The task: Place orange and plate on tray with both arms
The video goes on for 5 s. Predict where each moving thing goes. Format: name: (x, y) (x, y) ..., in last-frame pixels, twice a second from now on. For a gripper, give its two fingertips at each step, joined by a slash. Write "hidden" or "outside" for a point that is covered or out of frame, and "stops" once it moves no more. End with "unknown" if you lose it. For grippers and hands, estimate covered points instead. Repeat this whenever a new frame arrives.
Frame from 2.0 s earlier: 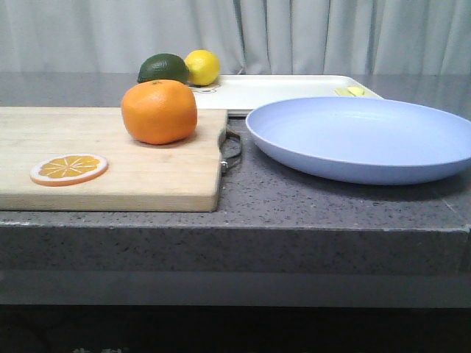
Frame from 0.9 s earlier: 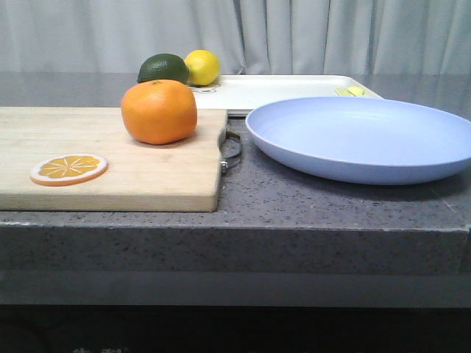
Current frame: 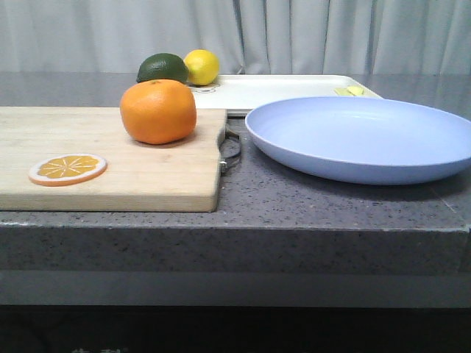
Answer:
whole orange: (159, 112) (159, 112) (159, 112) (159, 112) (159, 112) (159, 112) (159, 111) (179, 75) (243, 75) (336, 99) (346, 116)
robot's left gripper: outside outside outside outside outside (139, 20)/(195, 26) (142, 100)/(195, 111) (153, 101)/(193, 109) (258, 68)/(302, 68) (324, 94)/(374, 98) (321, 107)/(386, 113)

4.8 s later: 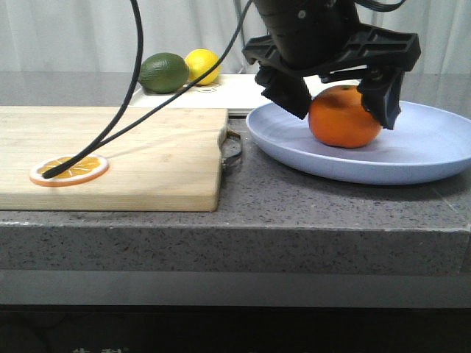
whole orange: (345, 116) (347, 116) (347, 116) (347, 116) (347, 116) (347, 116) (347, 116) (347, 116) (319, 107) (257, 87) (215, 65)
light blue plate: (364, 139) (364, 139) (364, 139) (364, 139) (364, 139) (364, 139) (364, 139) (364, 139) (345, 127) (309, 98) (273, 72)
robot's left gripper: (323, 109)/(384, 115) (341, 59)/(381, 59) (296, 92)/(296, 92) (220, 58)/(220, 58) outside outside outside outside stops
robot's right gripper: outside outside outside outside outside outside (470, 66)/outside (445, 125)/(470, 129) (443, 107)/(453, 109) (415, 65)/(420, 67) (348, 43)/(352, 45)

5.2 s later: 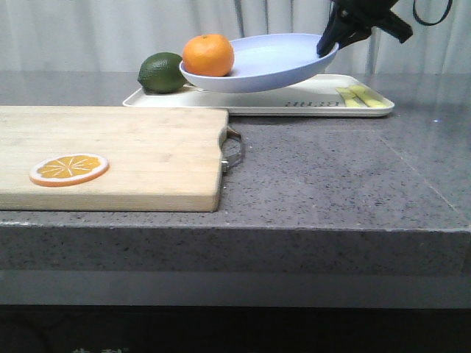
whole orange: (208, 56) (207, 74) (213, 76) stops
light blue plate: (259, 63) (253, 82) (255, 87) stops
robot's right gripper: (334, 46)/(337, 48) (322, 72)/(325, 74) (329, 58)/(347, 66) (386, 43)/(386, 43) outside outside outside outside stops

